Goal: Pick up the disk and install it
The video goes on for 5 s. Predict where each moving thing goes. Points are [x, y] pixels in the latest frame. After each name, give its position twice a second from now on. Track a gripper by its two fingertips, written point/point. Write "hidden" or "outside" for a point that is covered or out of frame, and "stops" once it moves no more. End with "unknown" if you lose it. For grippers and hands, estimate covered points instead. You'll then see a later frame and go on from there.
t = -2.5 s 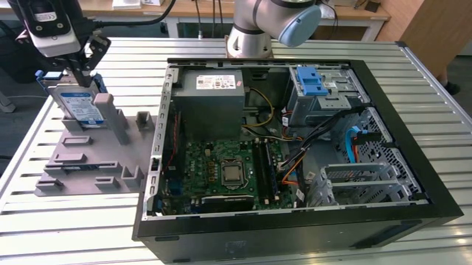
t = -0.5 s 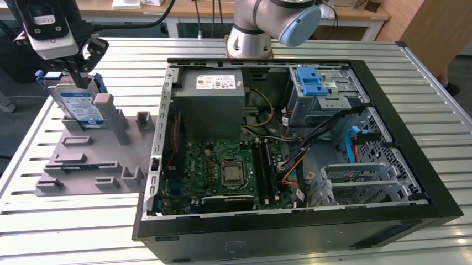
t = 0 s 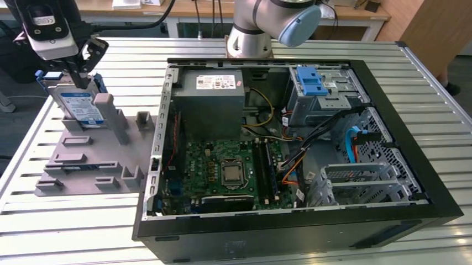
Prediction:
gripper: [85, 87]/[84, 87] [84, 87]/[84, 87] [83, 87]/[83, 87] [81, 87]/[81, 87] [78, 86]/[77, 86] [78, 85]/[78, 85] [77, 84]/[76, 84] [74, 84]/[74, 84] stops

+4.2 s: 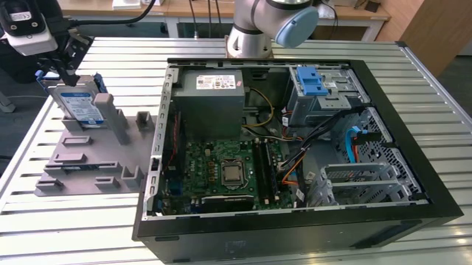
gripper: [74, 84]/[73, 84] [73, 84]/[72, 84] [72, 84]/[72, 84] [71, 84]/[71, 84] [70, 84]/[70, 84] [70, 85]/[70, 85] [70, 85]/[69, 85] [69, 85]/[69, 85] [67, 85]/[67, 85] [61, 82]/[61, 82] [57, 77]/[56, 77]

